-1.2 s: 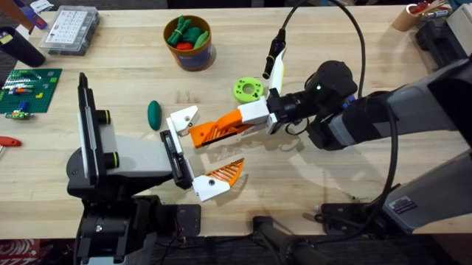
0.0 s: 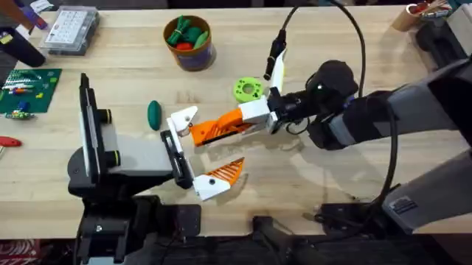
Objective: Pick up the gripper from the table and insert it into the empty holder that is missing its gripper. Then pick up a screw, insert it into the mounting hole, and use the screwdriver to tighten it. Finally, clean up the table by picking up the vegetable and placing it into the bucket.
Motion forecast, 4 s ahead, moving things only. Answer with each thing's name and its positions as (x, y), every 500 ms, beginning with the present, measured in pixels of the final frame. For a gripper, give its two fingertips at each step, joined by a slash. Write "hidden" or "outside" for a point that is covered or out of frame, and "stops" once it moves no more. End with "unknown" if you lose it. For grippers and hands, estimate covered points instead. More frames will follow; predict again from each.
orange gripper finger: (215, 132) (213, 128) (211, 124) (208, 122) (205, 119) (201, 117) (202, 118) (205, 120) (208, 121)
right gripper: (204, 139)/(209, 141) (201, 135)/(206, 137) (198, 131)/(203, 133) (193, 128)/(199, 131) (188, 126)/(194, 129) (183, 124)/(190, 127) (183, 124)/(191, 127) (190, 120)/(198, 128) (198, 114)/(206, 126)

